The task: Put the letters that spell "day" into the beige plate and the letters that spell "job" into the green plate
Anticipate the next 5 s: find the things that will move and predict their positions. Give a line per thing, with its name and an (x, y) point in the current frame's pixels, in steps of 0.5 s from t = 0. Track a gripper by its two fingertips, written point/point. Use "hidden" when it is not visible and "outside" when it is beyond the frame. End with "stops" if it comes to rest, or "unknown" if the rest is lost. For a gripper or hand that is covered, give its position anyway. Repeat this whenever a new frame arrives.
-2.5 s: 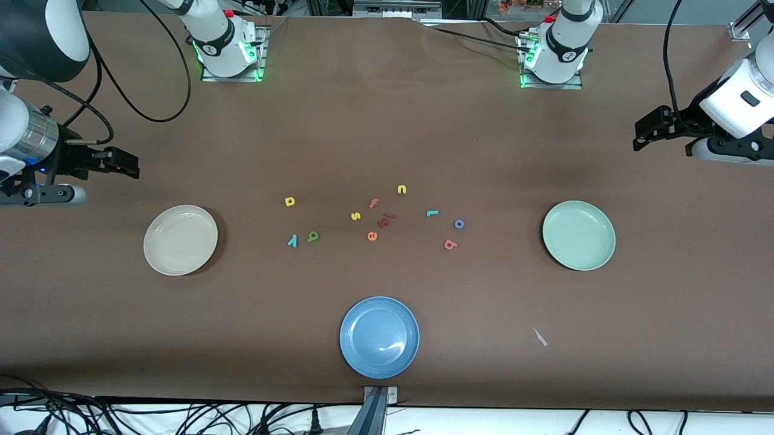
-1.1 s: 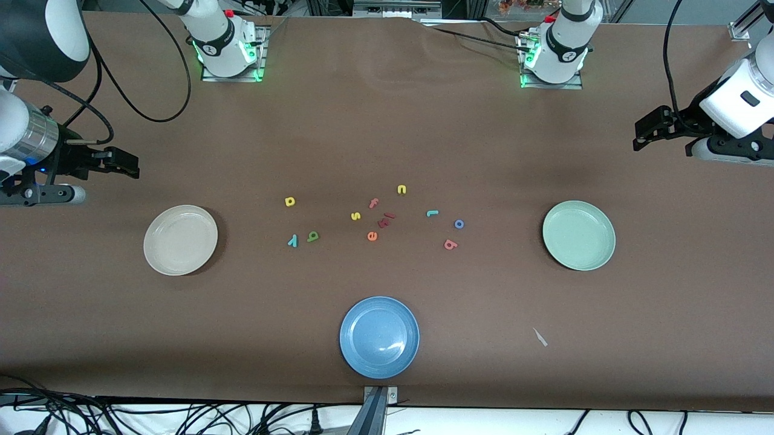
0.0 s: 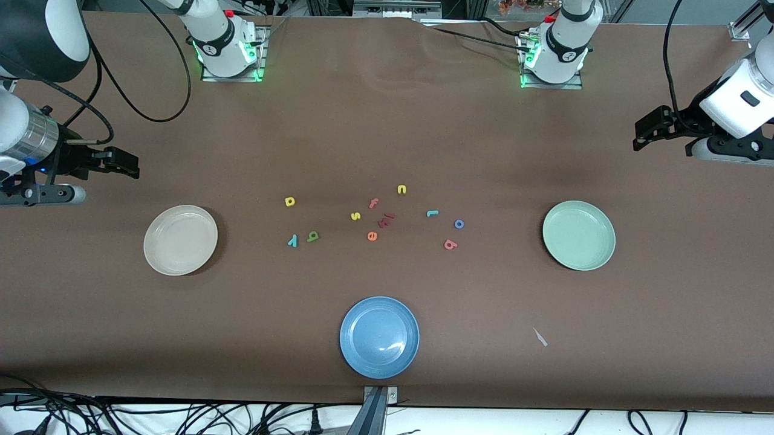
robot's left gripper: (636, 146)/(684, 151) (636, 146)/(684, 151) (636, 146)/(684, 151) (636, 146)/(684, 151) (636, 146)/(684, 151) (634, 146)/(682, 151) (587, 163)/(631, 172) (513, 224)/(549, 236) (455, 240)/(486, 255) (441, 242)/(469, 257) (444, 245)/(464, 254)
robot's right gripper: (90, 176)/(136, 174) (90, 176)/(136, 174) (90, 176)/(136, 174) (93, 175)/(138, 174) (113, 176)/(157, 173) (173, 184)/(215, 178) (220, 208)/(257, 201) (257, 209)/(290, 202) (263, 212)/(294, 203) (274, 212)/(303, 200) (274, 210)/(301, 200)

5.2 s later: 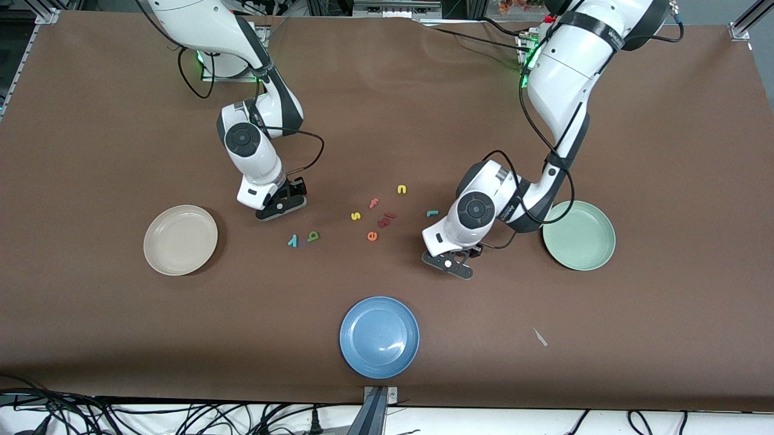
robot's left gripper: (439, 243)/(459, 251) (438, 242)/(459, 250) (446, 246)/(450, 247) (471, 248)/(475, 249) (561, 249)/(565, 250) (575, 245)/(579, 246) (567, 242)/(580, 246) (523, 234)/(555, 243) (476, 226)/(508, 224) (448, 228)/(477, 218) (453, 225)/(465, 221)
robot's right gripper: (276, 209)/(298, 201) (280, 208)/(296, 202) (290, 204)/(299, 201) (280, 208)/(290, 205) (225, 225)/(235, 224) (173, 243)/(185, 243) (189, 247)/(222, 245) (237, 241)/(269, 246) (266, 240)/(296, 248) (274, 239)/(303, 246) (277, 240)/(301, 246)

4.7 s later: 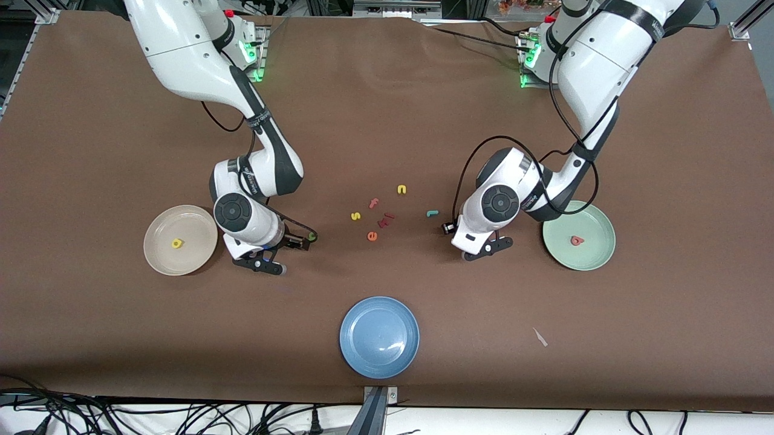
robot's left gripper: (449, 228)/(472, 220) (451, 225)/(464, 220) (455, 224)/(464, 221) (506, 221)/(516, 219) (563, 221)/(574, 220) (578, 219)/(588, 219) (549, 217)/(579, 221) (493, 201)/(525, 212) (432, 190)/(458, 210) (433, 196)/(449, 219) (427, 199)/(437, 219)
robot's right gripper: (275, 240)/(302, 246) (278, 240)/(300, 245) (283, 241)/(296, 244) (286, 243)/(293, 245) (256, 248)/(264, 249) (193, 247)/(202, 245) (159, 244)/(174, 242) (171, 247)/(205, 242) (237, 238)/(270, 240) (274, 235)/(305, 241) (292, 234)/(322, 240)

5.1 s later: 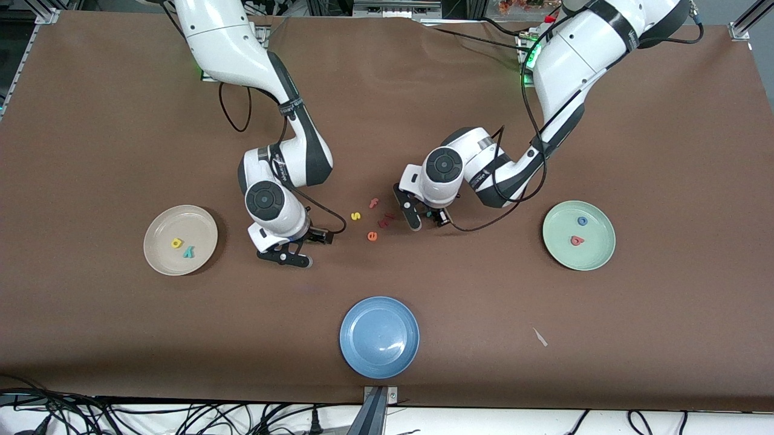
robot's left gripper: (427, 198)/(437, 218) (432, 202)/(438, 216) (435, 209)/(437, 212) (494, 206)/(496, 210) (574, 219)/(577, 222) (570, 220)/(573, 224) (559, 217)/(577, 234) (586, 203)/(623, 230) (614, 201)/(658, 224) (623, 180)/(672, 186) (630, 161)/(678, 162)
robot's right gripper: (292, 234)/(323, 240) (295, 236)/(325, 242) (295, 237)/(323, 244) (297, 235)/(322, 242) (302, 235)/(321, 240) (307, 237)/(317, 240) (304, 236)/(314, 238) (249, 234)/(260, 233) (195, 224)/(206, 221) (182, 229)/(210, 225) (200, 232)/(231, 229)

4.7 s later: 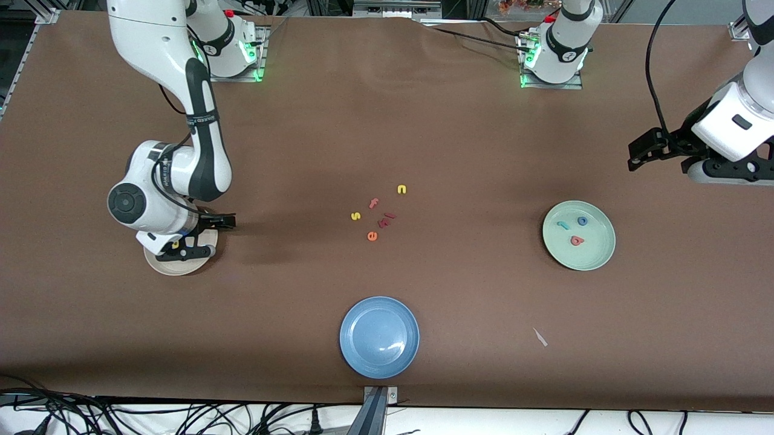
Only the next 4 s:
robot's right gripper: (197, 229)/(229, 225) (203, 234)/(235, 231) (207, 234)/(240, 230) (198, 230)/(233, 227) (191, 206)/(232, 204) (120, 174)/(166, 173) (79, 160)/(126, 163) stops

